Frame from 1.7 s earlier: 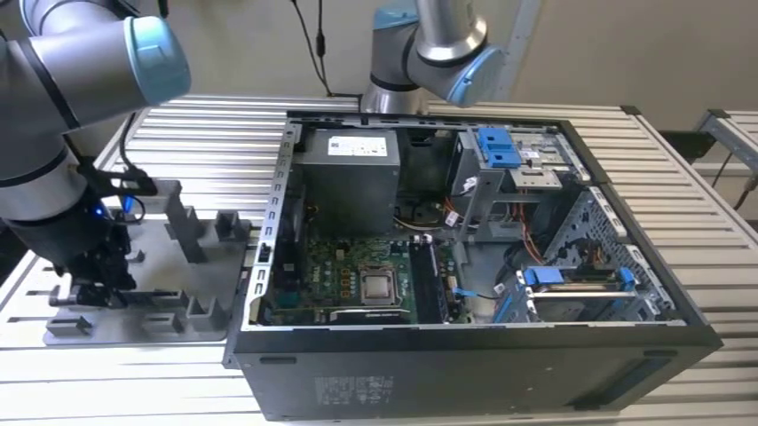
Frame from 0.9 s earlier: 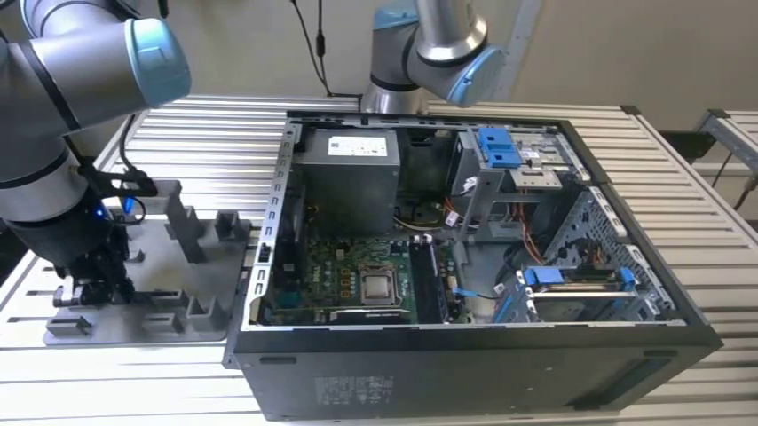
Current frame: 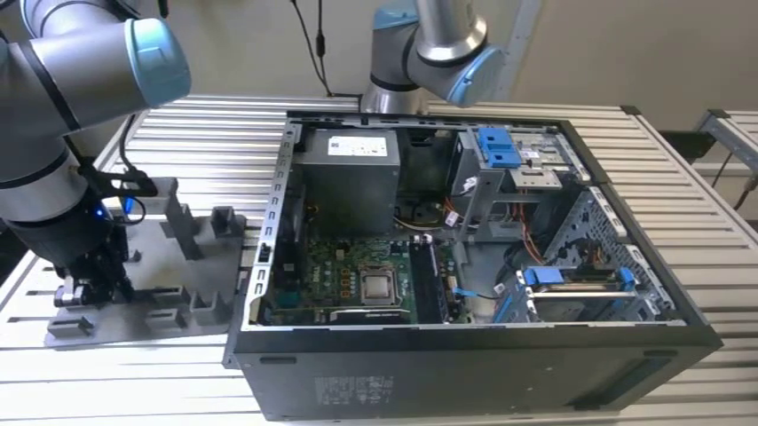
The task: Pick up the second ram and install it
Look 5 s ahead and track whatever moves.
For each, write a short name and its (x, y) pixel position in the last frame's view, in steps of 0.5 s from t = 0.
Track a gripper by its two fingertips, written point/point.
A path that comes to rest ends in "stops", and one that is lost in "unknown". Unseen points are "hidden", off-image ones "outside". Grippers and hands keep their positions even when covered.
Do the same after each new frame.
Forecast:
RAM stick: (121, 297) (121, 297) (121, 297) (118, 295) (116, 293) (114, 292) (112, 290) (111, 289) (109, 288) stops

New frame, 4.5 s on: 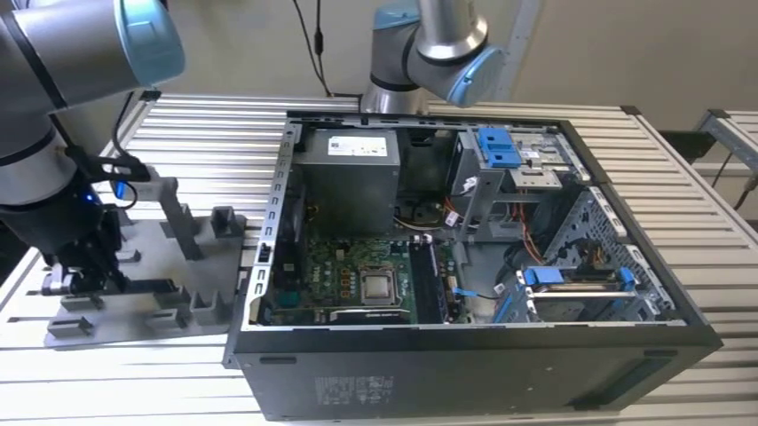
RAM stick: (108, 286) (106, 285) (105, 283) (103, 282) (102, 281) (101, 279) (99, 278) (98, 277) stops
gripper: (117, 287)/(115, 290) (115, 285)/(114, 288) (114, 284)/(113, 286) (113, 282)/(112, 285) (112, 281)/(111, 283) (111, 279)/(110, 282) (110, 278)/(109, 281) (109, 277)/(108, 280) stops

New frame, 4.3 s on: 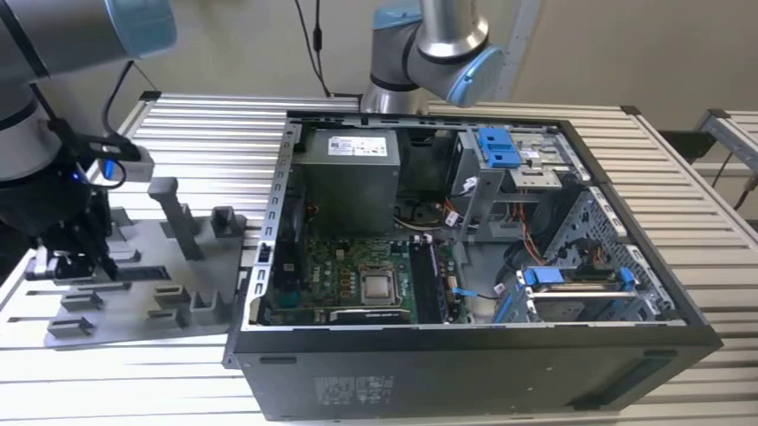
RAM stick: (96, 275) (95, 273) (93, 271) (92, 270) (90, 268) (89, 266) (87, 264) (85, 262) (82, 260) (81, 257) (79, 255)
gripper: (107, 275)/(106, 278) (106, 273)/(105, 276) (105, 272)/(104, 275) (104, 270)/(103, 273) (102, 268)/(101, 271) (101, 266)/(100, 269) (100, 265)/(98, 268) (98, 263)/(97, 266) (97, 261)/(96, 264) (95, 258)/(94, 261) (92, 255)/(91, 258)

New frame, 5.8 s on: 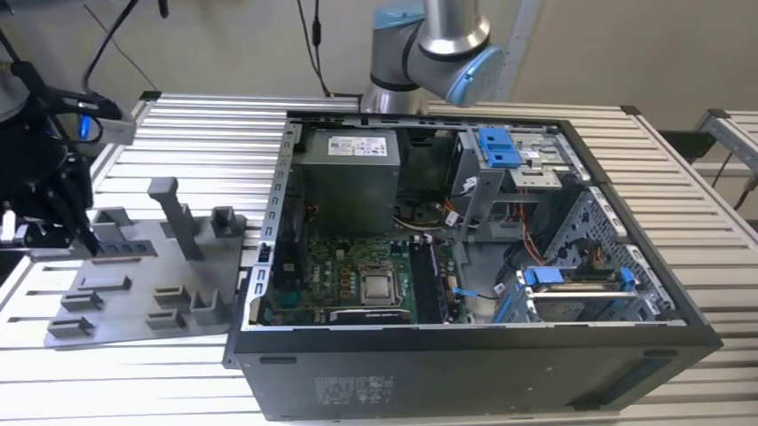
RAM stick: (76, 251) (74, 248) (72, 245) (70, 243) (69, 241) (67, 239) (65, 236) (63, 234) (61, 231) (59, 228) (57, 225)
gripper: (89, 250)/(87, 253) (87, 247)/(85, 250) (85, 245)/(83, 248) (83, 243)/(82, 246) (82, 241)/(80, 244) (80, 238)/(78, 241) (78, 236)/(76, 239) (76, 233)/(74, 236) (74, 231)/(72, 234) (72, 228)/(70, 231) (70, 225)/(68, 228)

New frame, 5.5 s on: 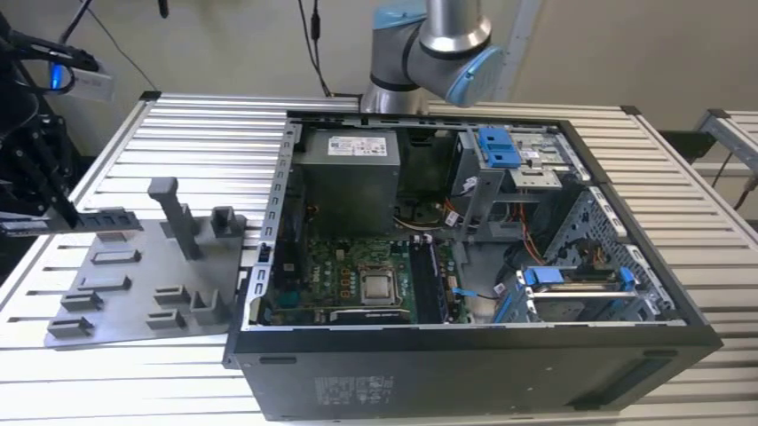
RAM stick: (55, 222) (52, 220) (50, 217) (47, 214) (44, 211) (41, 207) (39, 204) (36, 200) (34, 197) (31, 193) (28, 189)
gripper: (68, 222)/(66, 225) (66, 219)/(64, 222) (63, 216)/(61, 219) (61, 213)/(59, 216) (58, 209)/(56, 212) (55, 206)/(53, 209) (53, 202)/(50, 205) (50, 199)/(48, 202) (47, 195)/(46, 198) (45, 192)/(43, 195) (42, 188)/(40, 191)

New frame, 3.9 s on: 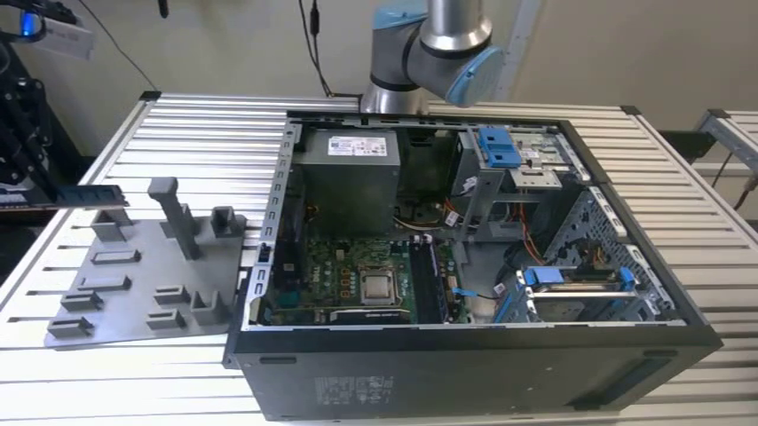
RAM stick: (34, 198) (32, 194) (29, 190) (26, 186) (24, 182) (21, 177) (18, 172) (15, 169) (12, 165) (9, 161) (6, 157)
gripper: (48, 196)/(46, 199) (46, 193)/(43, 196) (42, 188)/(40, 192) (39, 185)/(37, 188) (37, 181)/(35, 184) (33, 176)/(31, 179) (30, 172)/(27, 175) (27, 168)/(24, 171) (24, 164)/(21, 167) (21, 160)/(18, 163) (18, 156)/(15, 159)

